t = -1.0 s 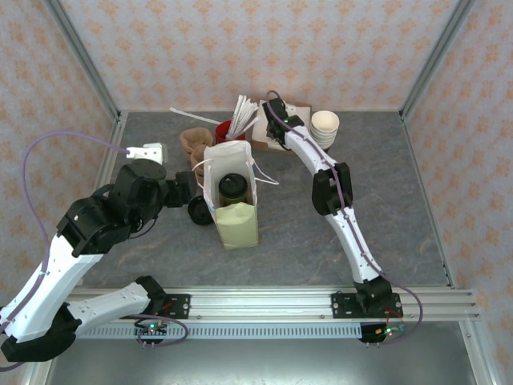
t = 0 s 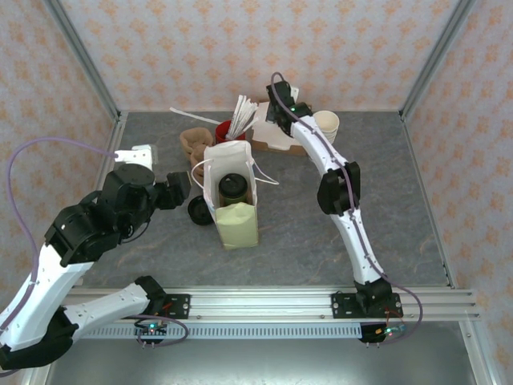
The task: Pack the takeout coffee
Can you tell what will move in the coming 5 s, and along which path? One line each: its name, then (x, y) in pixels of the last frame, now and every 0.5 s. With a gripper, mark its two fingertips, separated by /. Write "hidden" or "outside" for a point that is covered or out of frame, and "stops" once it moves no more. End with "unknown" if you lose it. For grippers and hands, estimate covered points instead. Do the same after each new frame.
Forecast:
white paper napkin: (281, 125) (270, 92) (258, 73) (239, 111) (247, 123) (236, 147) (227, 163) (227, 169) (227, 174) (228, 176) (228, 180)
robot's left gripper: (155, 176)/(183, 174) (153, 178)/(181, 176) (149, 185)/(177, 180) (146, 189)/(173, 184) (145, 192)/(172, 187) (145, 194)/(172, 188) stops
robot's right gripper: (280, 114)/(280, 114) (278, 76)/(278, 76) (274, 61)/(274, 61) (262, 104)/(262, 104) (276, 118)/(276, 118) (255, 140)/(256, 140) (242, 160)/(242, 160) (241, 170)/(243, 172) (240, 158)/(251, 164) (231, 163)/(238, 164) (222, 177)/(227, 178)

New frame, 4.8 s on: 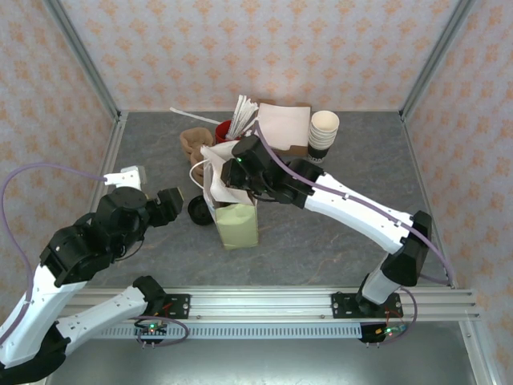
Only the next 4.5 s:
robot's left gripper: (149, 196)/(176, 190) (148, 197)/(175, 191) (148, 197)/(175, 192) (160, 195)/(186, 192) (146, 178)/(182, 174) (110, 175)/(148, 163) (109, 208)/(138, 191) (129, 202)/(157, 190) (144, 188)/(171, 181) (149, 180)/(177, 175)
robot's right gripper: (226, 172)/(231, 173) (220, 182)/(225, 183) (222, 178)/(228, 178) (229, 156)/(240, 156) (280, 149)/(297, 150) (336, 161)/(361, 167) (356, 190)/(385, 201) (350, 182)/(378, 190) (349, 174)/(377, 182) (349, 174)/(376, 182)

